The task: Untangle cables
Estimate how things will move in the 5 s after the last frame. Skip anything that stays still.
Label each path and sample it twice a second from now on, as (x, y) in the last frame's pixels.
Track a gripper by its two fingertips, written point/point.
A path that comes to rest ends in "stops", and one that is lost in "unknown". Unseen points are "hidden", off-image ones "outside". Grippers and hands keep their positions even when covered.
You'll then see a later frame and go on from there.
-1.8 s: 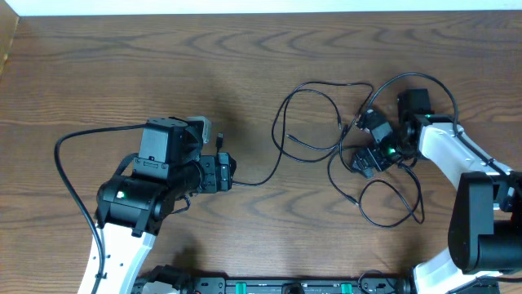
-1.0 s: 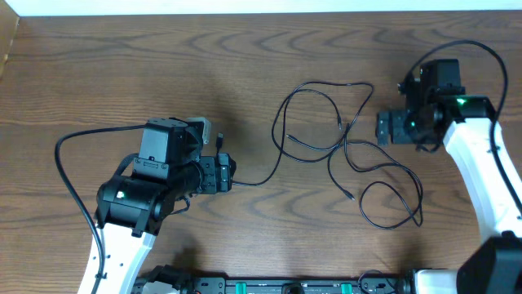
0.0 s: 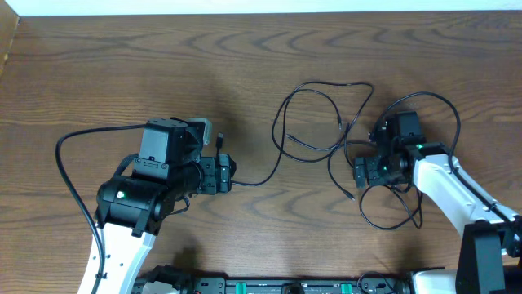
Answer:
short black cable: (284, 143) (284, 143) (284, 143) (284, 143) (284, 143) (284, 143) (284, 143) (284, 143) (288, 140) (293, 139) (309, 146)
long black cable: (355, 155) (355, 155) (355, 154) (356, 154) (357, 153) (358, 153) (359, 153) (359, 153) (361, 153) (367, 138) (403, 78)
robot's right gripper: (355, 174)/(392, 171) (359, 161)/(386, 159) (360, 159)/(388, 157) (366, 158)/(393, 150) (394, 153)/(417, 147) (391, 148)/(391, 148) (364, 114)/(395, 112) (357, 147)/(389, 134) (371, 134)/(371, 134) (352, 117)/(352, 117) (445, 37)/(445, 37)

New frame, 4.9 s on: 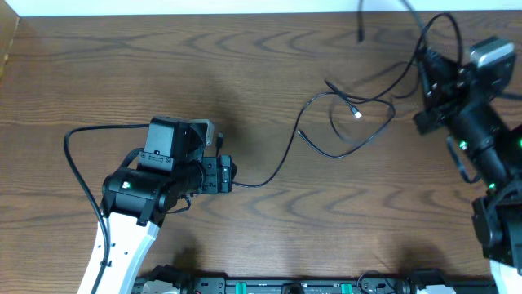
short black cable: (306, 144) (320, 154) (335, 162) (336, 160) (333, 154) (331, 152) stops
long black cable: (391, 69) (449, 110) (470, 120) (449, 81) (440, 90) (447, 115) (465, 149) (483, 162) (486, 168) (465, 165) (450, 165)
robot's left gripper: (200, 168)/(234, 169) (200, 170)/(233, 171) (199, 171)/(233, 172) (228, 161)/(257, 171) (271, 158)/(295, 175) (278, 163)/(300, 177) (279, 177)/(302, 190) (284, 182)/(307, 196) (288, 188)/(311, 202) (291, 191)/(314, 206) (292, 189)/(315, 204)
robot's right gripper: (421, 50)/(421, 50) outside outside outside outside outside outside outside outside outside outside

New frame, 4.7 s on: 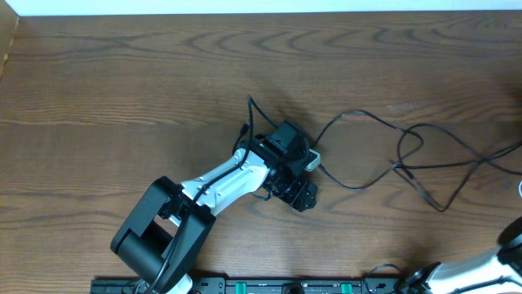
long black cable: (455, 163) (449, 166) (447, 167) (447, 167) (447, 167) (447, 167) (447, 167) (447, 167) (446, 167) (451, 161) (483, 136)
white cable: (520, 189) (519, 189) hidden hidden hidden hidden hidden hidden hidden hidden (519, 161)
robot's left gripper: (291, 191)/(314, 205) (294, 187)/(317, 202) (302, 167)/(325, 186) (293, 163)/(319, 183) (287, 171)/(313, 191) (287, 172)/(313, 192) stops
robot's right gripper: outside (497, 138)/(510, 179) (433, 150)/(453, 184) (425, 144)/(448, 175) (441, 145)/(447, 182) (479, 154)/(481, 196) (489, 154)/(497, 195) (478, 154)/(487, 192) (480, 161)/(488, 183) (487, 161)/(487, 161) outside

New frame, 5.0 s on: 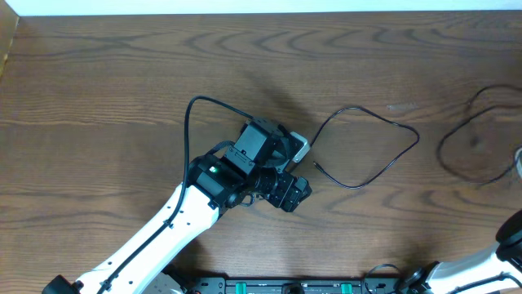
short black cable: (329, 149) (329, 149) (329, 149) (329, 149) (329, 149) (329, 149) (329, 149) (329, 149) (333, 147) (338, 145) (338, 145)
long black cable: (483, 135) (488, 147) stops
robot's left gripper: (283, 173)/(310, 192) (283, 173)/(310, 192) (276, 167)/(304, 185) (230, 155)/(260, 152) (182, 161)/(211, 150) (180, 165)/(210, 156) stops
robot's right gripper: outside outside outside (398, 69)/(436, 81) (329, 111)/(366, 108) (319, 141)/(353, 136) (289, 151)/(325, 155) (291, 158)/(294, 160) (306, 159)/(306, 159) (354, 150)/(354, 150) (359, 169)/(391, 187)

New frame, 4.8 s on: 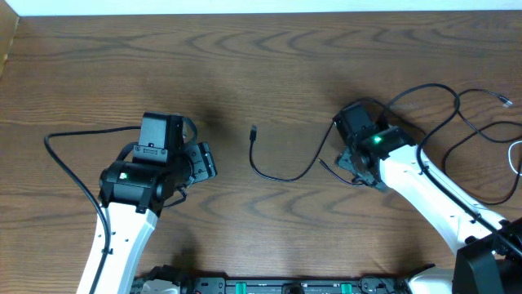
short black cable: (338, 145) (338, 145) (335, 145) (318, 140) (301, 136) (344, 126) (427, 111) (498, 83) (499, 129) (504, 128) (512, 97)
robot's right gripper: (350, 160)/(380, 178) (360, 177)/(390, 194) (357, 174)/(378, 187) (360, 169)/(360, 169) (326, 155)/(326, 155) (321, 147)/(321, 147) (506, 34)/(506, 34) outside (520, 78)/outside (433, 127)/(435, 129) (412, 171)/(412, 171)

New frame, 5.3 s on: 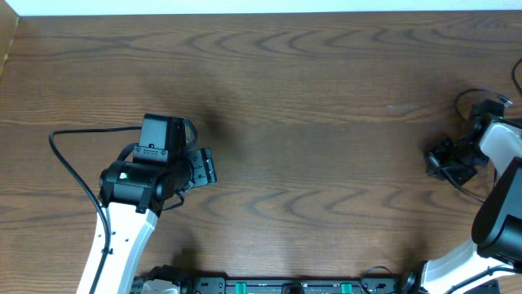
short black cable: (517, 78) (517, 78) (517, 78) (517, 78) (517, 78) (517, 78) (518, 79) (515, 87) stops
long black cable: (488, 147) (492, 149) (493, 152) (493, 152) (493, 149) (493, 144) (492, 137) (488, 143) (484, 140) (483, 129) (483, 128)
robot's left gripper: (180, 171)/(211, 164) (180, 171)/(211, 164) (180, 174)/(210, 167) (180, 174)/(210, 167) (180, 174)/(210, 167) (180, 174)/(210, 167) (180, 174)/(211, 168) (182, 175)/(213, 169) (181, 173)/(212, 167) (171, 187)/(203, 181) (158, 189)/(192, 184)
robot's right gripper: (432, 173)/(432, 173) (478, 163)/(478, 163) (516, 157)/(516, 157) (508, 123)/(509, 126) (473, 132)/(473, 132) (490, 140)/(490, 140) (515, 137)/(515, 137) outside (519, 122)/outside (470, 108)/(485, 142) (437, 77)/(477, 91)

